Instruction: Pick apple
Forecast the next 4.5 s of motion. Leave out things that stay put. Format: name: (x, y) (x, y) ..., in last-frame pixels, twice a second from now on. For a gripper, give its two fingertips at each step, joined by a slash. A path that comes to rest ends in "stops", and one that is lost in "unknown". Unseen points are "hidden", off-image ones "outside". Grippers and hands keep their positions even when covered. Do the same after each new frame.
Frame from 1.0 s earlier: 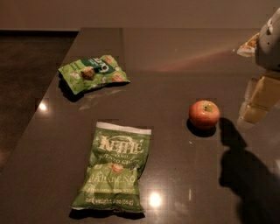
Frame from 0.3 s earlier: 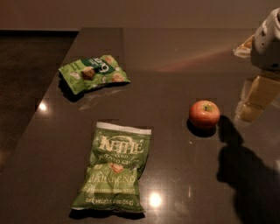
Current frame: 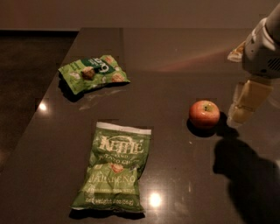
red apple: (204, 115) (204, 115) (204, 115) (204, 115) (204, 114) (204, 114) (205, 112) (205, 101) (204, 87) (205, 70)
robot gripper: (233, 125)/(230, 59) (224, 132)/(221, 70) (216, 140)/(215, 81) (209, 142)/(209, 85) (205, 138)/(205, 90) (202, 131)/(202, 97) (202, 128)/(201, 98) (201, 117)/(201, 86) (200, 101)/(201, 71) (201, 85)/(203, 55)

